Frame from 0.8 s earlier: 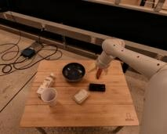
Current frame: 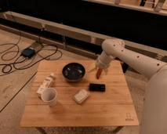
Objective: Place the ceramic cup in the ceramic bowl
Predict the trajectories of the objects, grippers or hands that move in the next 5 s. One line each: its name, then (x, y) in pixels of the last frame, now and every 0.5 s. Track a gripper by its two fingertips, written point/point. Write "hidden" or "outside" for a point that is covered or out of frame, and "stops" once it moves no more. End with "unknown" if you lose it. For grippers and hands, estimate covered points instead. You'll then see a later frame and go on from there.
robot's right gripper: (103, 76)/(88, 75) (103, 76)/(88, 75) (103, 76)/(88, 75) (103, 76)/(88, 75) (103, 76)/(87, 75) (92, 77)/(76, 81) (82, 83)/(66, 91) (73, 87)/(57, 98) (68, 89)/(53, 101) (66, 89)/(52, 100) (65, 88)/(52, 99)

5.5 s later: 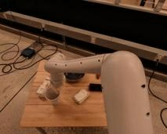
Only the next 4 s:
white cup: (53, 96) (50, 89) (55, 73) (64, 65) (71, 65) (74, 68) (75, 68) (76, 68) (76, 68)
robot's right gripper: (62, 92)/(56, 97) (57, 88)/(56, 88) (62, 72)/(61, 73) (70, 64)/(69, 65) (78, 65)/(74, 67) (85, 67)/(73, 70) (86, 68)/(72, 69) (87, 65)/(72, 67) (90, 60)/(75, 62)

